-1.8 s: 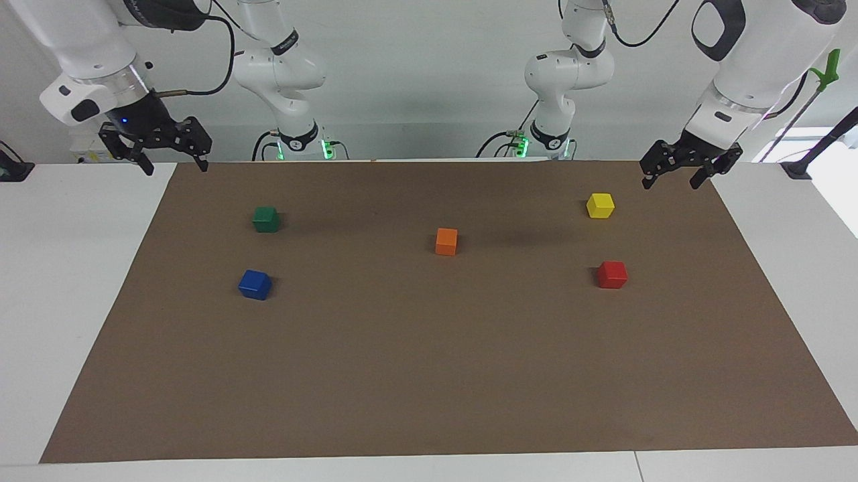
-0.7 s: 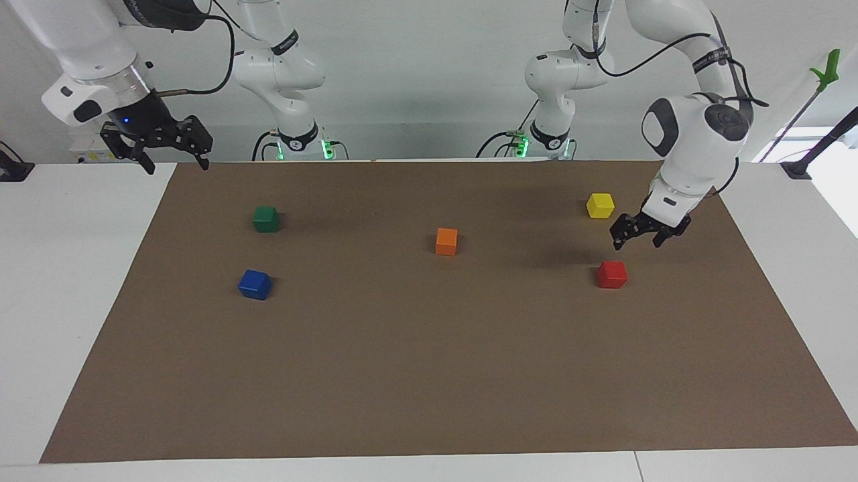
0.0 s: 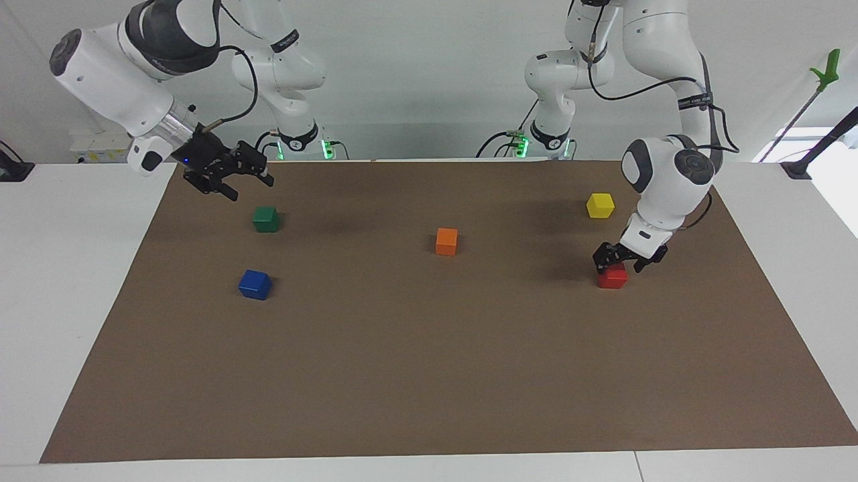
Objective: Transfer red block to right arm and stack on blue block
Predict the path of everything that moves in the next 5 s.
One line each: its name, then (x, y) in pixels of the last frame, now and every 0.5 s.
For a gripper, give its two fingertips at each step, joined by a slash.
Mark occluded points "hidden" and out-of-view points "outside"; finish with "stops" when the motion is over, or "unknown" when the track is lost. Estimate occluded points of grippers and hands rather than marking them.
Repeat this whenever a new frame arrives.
red block: (611, 274) (614, 276) (575, 232) (479, 163) (449, 155) (427, 149) (425, 147) (426, 147) (432, 149) (442, 157) (453, 169)
robot's left gripper: (601, 272)/(635, 270) (600, 279)/(618, 275) (565, 247)/(580, 235) (463, 168)/(474, 154) (424, 168)/(425, 149) (423, 166)/(423, 147) (417, 162)/(419, 143) (418, 158)/(419, 141) (421, 159)/(422, 139) (454, 165)/(454, 134) (562, 184)/(546, 150)
robot's right gripper: (236, 196)/(270, 183) (270, 224)/(287, 202) (311, 221)/(314, 192) (359, 215)/(344, 187) (409, 178)/(382, 150) (429, 162)/(397, 140) (440, 160)/(405, 140) (444, 153)/(417, 138) (447, 153)/(427, 141) (454, 160)/(436, 147) (467, 178)/(453, 162)

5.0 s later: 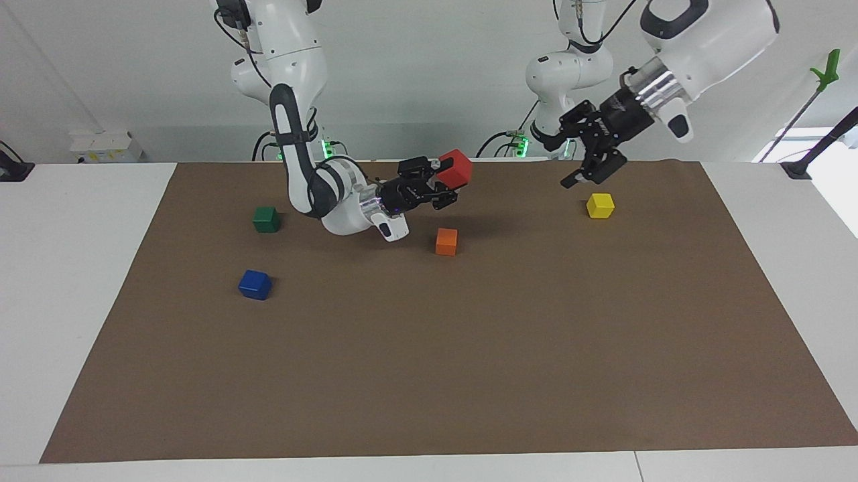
red block: (453, 169) (448, 189) (418, 192) (385, 199) (331, 218) (273, 237) (252, 262) (247, 275) stops
robot's left gripper: (563, 184)/(547, 150) (626, 207)/(611, 178) (644, 243)/(659, 219) (631, 235)/(670, 223) (601, 236)/(642, 229) (611, 224)/(653, 218) (614, 224)/(657, 218) (616, 218)/(658, 213) (609, 217)/(651, 212) (604, 213)/(646, 209) (611, 198)/(656, 195)
robot's right gripper: (467, 178)/(453, 162) (463, 202)/(457, 185) (434, 197)/(439, 178) (388, 211)/(402, 196) (324, 232)/(346, 225) (263, 242)/(286, 243) (241, 274)/(264, 278) (238, 281)/(260, 286) (240, 283)/(262, 288) (236, 283)/(257, 288) (233, 282)/(254, 288)

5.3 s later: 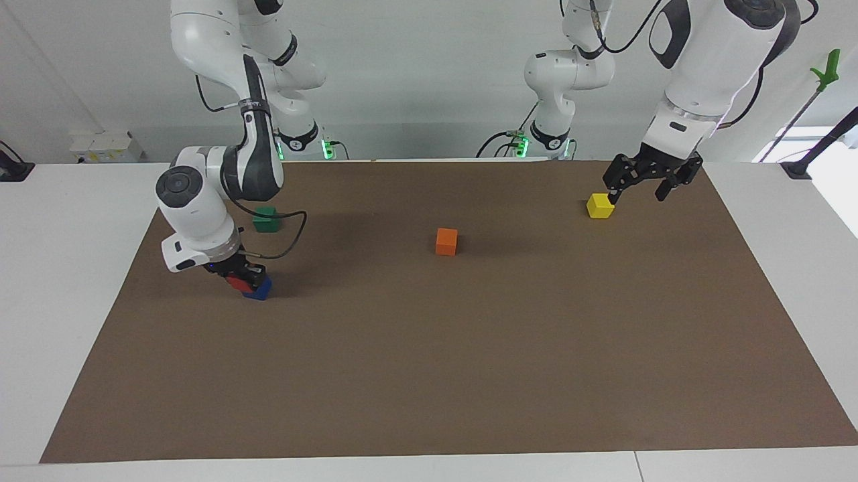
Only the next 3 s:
robot's left gripper: (615, 201)/(659, 197) (631, 202)/(673, 196) (640, 201)/(682, 194) stops
robot's right gripper: (233, 281)/(254, 288) (234, 281)/(255, 288) (231, 279)/(262, 288) (225, 279)/(261, 290) (182, 263)/(227, 265) (171, 199)/(220, 201) (160, 178)/(211, 177)

